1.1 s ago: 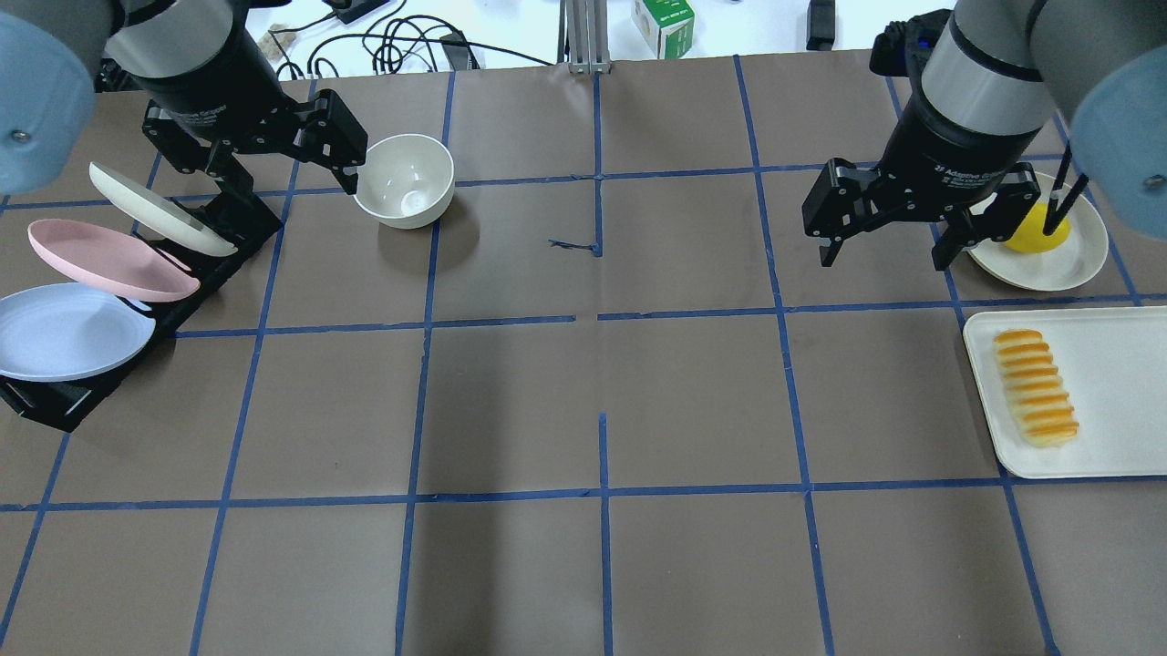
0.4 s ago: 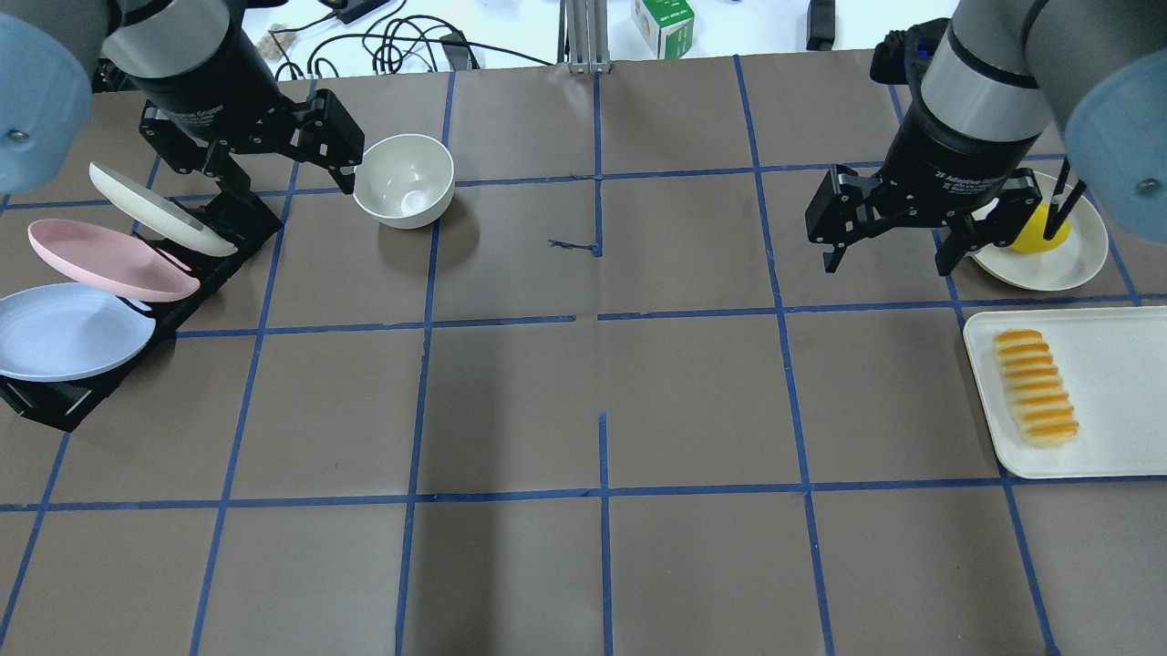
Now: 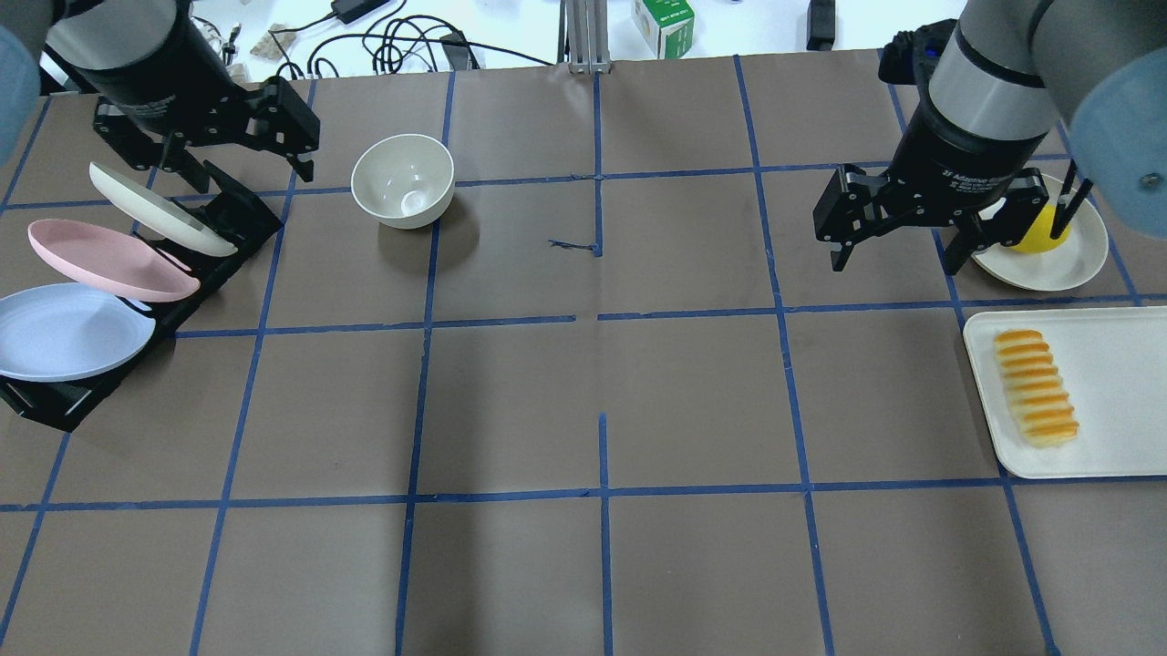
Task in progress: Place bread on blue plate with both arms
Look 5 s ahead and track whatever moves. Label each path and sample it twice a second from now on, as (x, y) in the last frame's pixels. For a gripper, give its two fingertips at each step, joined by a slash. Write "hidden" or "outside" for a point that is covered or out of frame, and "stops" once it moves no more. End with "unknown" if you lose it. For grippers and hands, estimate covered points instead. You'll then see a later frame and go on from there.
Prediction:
blue plate: (67, 332) (67, 332) (67, 332) (67, 333) (64, 335) (48, 343) (37, 345) (59, 378) (197, 357) (376, 301) (528, 270)
ridged yellow bread: (1036, 384) (1036, 384) (1036, 384) (1036, 384) (1036, 384) (1036, 384) (1038, 385) (1054, 388) (1090, 348) (1057, 297) (1011, 258)
robot's left gripper: (211, 184)/(306, 173) (3, 211)/(96, 174) outside outside outside outside outside outside (109, 399)/(109, 399) (313, 310)/(313, 310) (465, 300)/(465, 300)
robot's right gripper: (838, 264)/(941, 268) (895, 267)/(995, 273) (990, 294)/(1080, 295) (1025, 315)/(1105, 312) (1029, 336)/(1102, 336) (1007, 358)/(1074, 359) (995, 372)/(1058, 374) (1031, 376)/(1052, 376) (1067, 334)/(1084, 333) (1055, 261)/(1066, 261) (990, 240)/(1002, 240)

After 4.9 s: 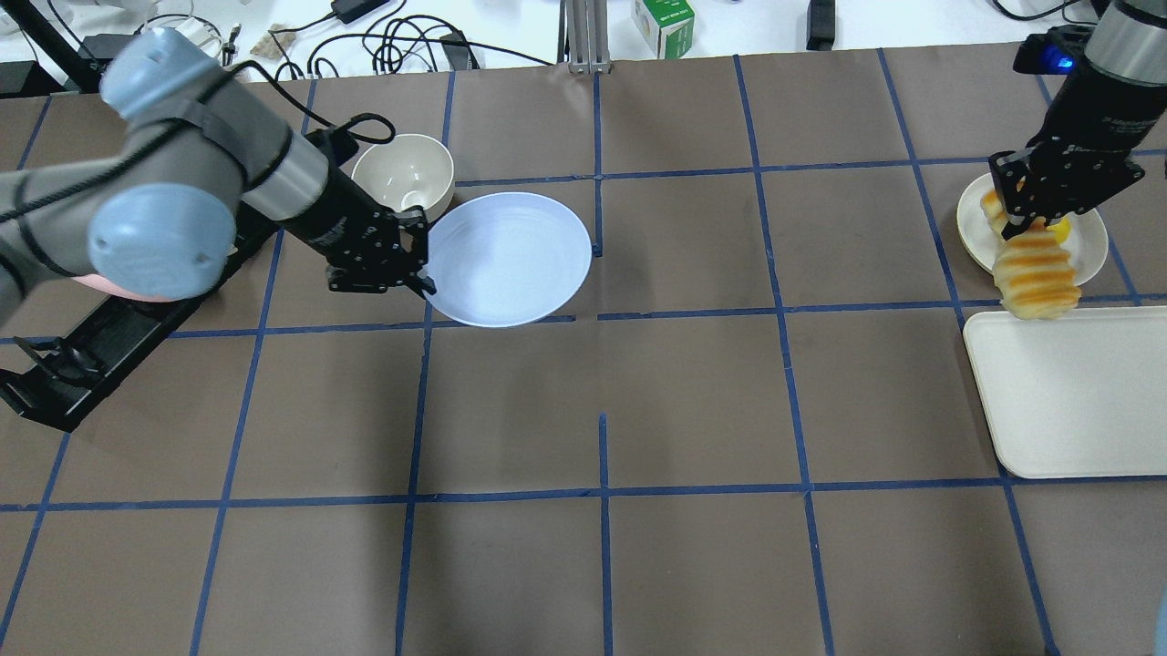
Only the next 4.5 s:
blue plate: (507, 259) (571, 297) (585, 321) stops
ridged yellow bread: (1030, 259) (951, 255) (824, 255) (694, 283) (607, 314) (582, 333) stops
robot's left gripper: (427, 292)/(427, 292) (505, 329)/(505, 329) (521, 346)/(521, 346) (492, 327)/(521, 308) (428, 281)/(485, 253) (342, 248)/(423, 225) (291, 251)/(386, 227) (269, 259)/(367, 238) stops
robot's right gripper: (1009, 242)/(1022, 242) (938, 238)/(950, 238) (811, 239)/(822, 240) (674, 261)/(684, 262) (600, 290)/(609, 291) (577, 314)/(586, 314) (563, 314)/(598, 317) (553, 292)/(618, 298) (632, 232)/(706, 241) (752, 201)/(844, 209)

